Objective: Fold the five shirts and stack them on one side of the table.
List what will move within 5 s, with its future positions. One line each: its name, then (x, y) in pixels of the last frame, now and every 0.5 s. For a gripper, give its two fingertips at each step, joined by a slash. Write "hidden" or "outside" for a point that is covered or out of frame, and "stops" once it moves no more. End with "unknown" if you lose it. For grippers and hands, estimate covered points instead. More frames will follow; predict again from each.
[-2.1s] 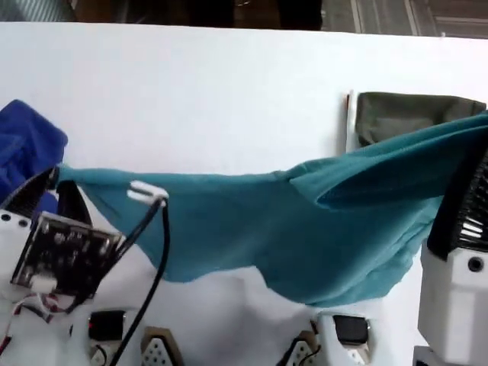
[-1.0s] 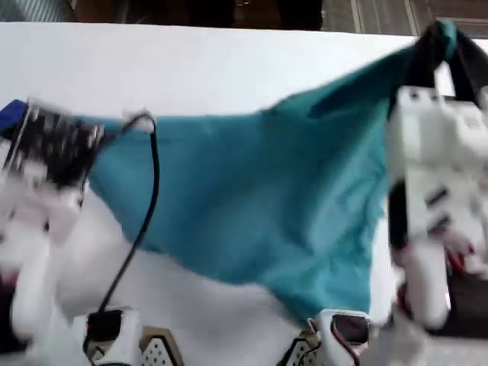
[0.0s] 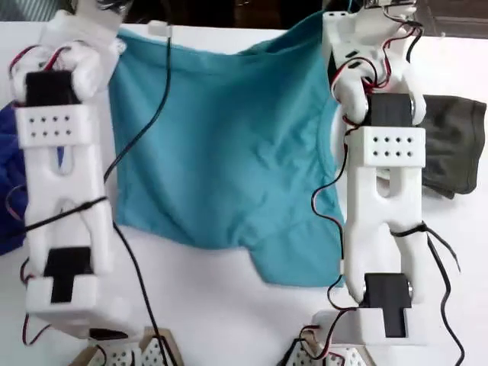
teal T-shirt with bear print: (229, 151) (236, 150) (254, 153) (270, 188) (246, 246) (248, 255) (229, 194) (217, 169) (216, 160) (217, 174) (221, 179)
left gripper: (99, 32)/(107, 34) (85, 50)/(92, 52) (67, 82)/(75, 85) (33, 141)/(40, 149) (0, 197)/(2, 211) (0, 208)/(7, 223) (21, 152)/(28, 159) (74, 99)/(82, 102) (95, 70)/(102, 72) (110, 91)/(117, 92) (115, 108)/(122, 110)
right gripper: (345, 0)/(358, 0) (369, 0)/(384, 0) (414, 6)/(431, 9) (470, 68)/(481, 75) (486, 164)/(486, 172) (486, 183)/(486, 191) (400, 14)/(418, 19) (340, 2)/(352, 3) (320, 14)/(329, 14) (307, 65)/(314, 65) (301, 80)/(309, 80)

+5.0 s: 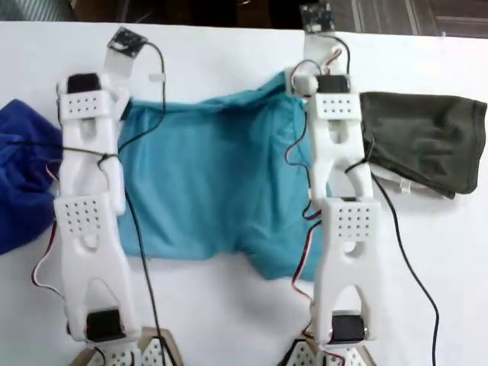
teal T-shirt with bear print: (221, 179) (221, 183) (222, 188) (225, 196) (229, 203) (230, 208) (231, 209) stops
left gripper: (115, 108)/(122, 110) (109, 117)/(116, 118) (108, 136)/(114, 138) (104, 170)/(110, 172) (100, 204)/(106, 207) (101, 232)/(107, 235) (104, 244)/(110, 247) (102, 246)/(113, 250) (103, 226)/(119, 231) (107, 193)/(125, 198) (105, 180)/(123, 184)
right gripper: (301, 80)/(309, 80) (308, 84)/(315, 84) (314, 101)/(321, 101) (320, 142)/(327, 142) (326, 183)/(333, 182) (327, 227)/(335, 225) (332, 251)/(339, 248) (334, 260)/(343, 258) (329, 240)/(341, 238) (322, 200)/(338, 196) (304, 166)/(323, 162)

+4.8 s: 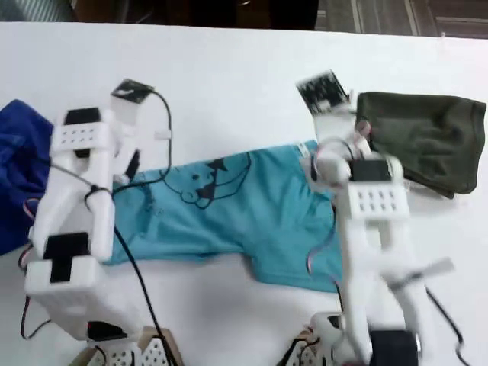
left gripper: (109, 173)/(130, 178) (100, 185)/(115, 188) (103, 178)/(110, 179) (114, 179)/(124, 181) (115, 198)/(132, 202) (110, 210)/(127, 215) (108, 221)/(125, 226) (114, 226)/(131, 232) (121, 231)/(137, 238) (124, 234)/(141, 241) (124, 233)/(140, 241)
right gripper: (318, 175)/(337, 172) (295, 155)/(311, 151) (315, 149)/(323, 147) (319, 148)/(329, 146) (325, 170)/(342, 167) (332, 214)/(349, 210) (334, 251)/(350, 247) (314, 262)/(328, 256) (294, 273)/(307, 266) (284, 272)/(294, 264) (287, 253)/(296, 246)

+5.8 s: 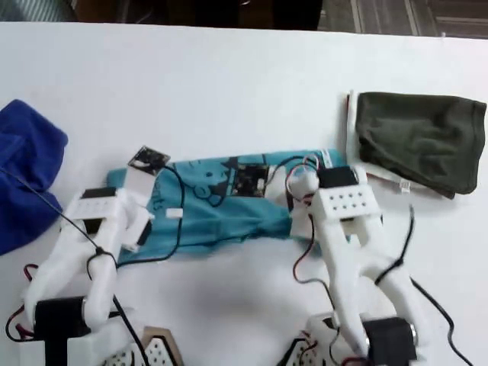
left gripper: (124, 233)/(140, 239) (124, 233)/(140, 239) (124, 233)/(140, 239) (124, 233)/(140, 239) (124, 233)/(140, 239) (124, 233)/(140, 239) (124, 233)/(140, 239) (124, 233)/(140, 239) (124, 231)/(141, 238) (113, 215)/(152, 215) (102, 208)/(153, 204)
right gripper: (294, 223)/(299, 217) (287, 188)/(293, 182) (287, 187)/(300, 178) (259, 192)/(274, 182) (246, 181)/(260, 172) (300, 180)/(316, 172) (313, 188)/(330, 182) (338, 222)/(355, 219) (344, 251)/(361, 248) (345, 261)/(361, 259) (345, 261)/(361, 259)

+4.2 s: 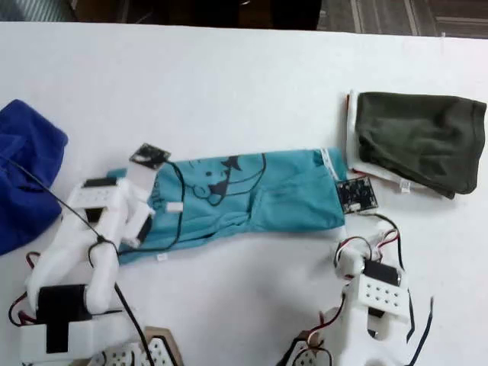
teal T-shirt with bear print: (226, 201) (226, 201) (226, 201) (215, 201) (202, 202) (196, 202) (219, 200) (241, 195) stops
left gripper: (124, 230)/(142, 237) (107, 204)/(159, 201) (99, 209)/(149, 204) (106, 206)/(127, 205) (107, 197)/(117, 197) (123, 190)/(130, 191) (204, 187)/(211, 190) (260, 163)/(267, 168) (267, 154)/(286, 163) (235, 150)/(256, 158) (210, 160)/(221, 165)
right gripper: (345, 261)/(361, 259) (345, 261)/(361, 259) (345, 261)/(361, 259) (345, 261)/(361, 259) (345, 261)/(362, 259) (347, 260)/(364, 259) (355, 258)/(372, 259) stops

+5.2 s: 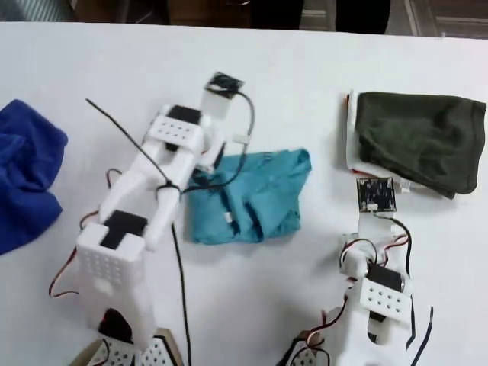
left gripper: (206, 166)/(213, 169) (181, 165)/(191, 168) (129, 193)/(141, 194) (76, 221)/(90, 220) (59, 240)/(74, 238) (63, 248)/(78, 244) stops
right gripper: (355, 258)/(372, 259) (355, 258)/(372, 259) (354, 258)/(371, 258) (353, 258)/(370, 258) (338, 253)/(355, 250) (294, 232)/(310, 225) (230, 196)/(246, 185) (194, 181)/(216, 166) (220, 175)/(274, 145) (233, 197)/(286, 166) (258, 203)/(305, 180)

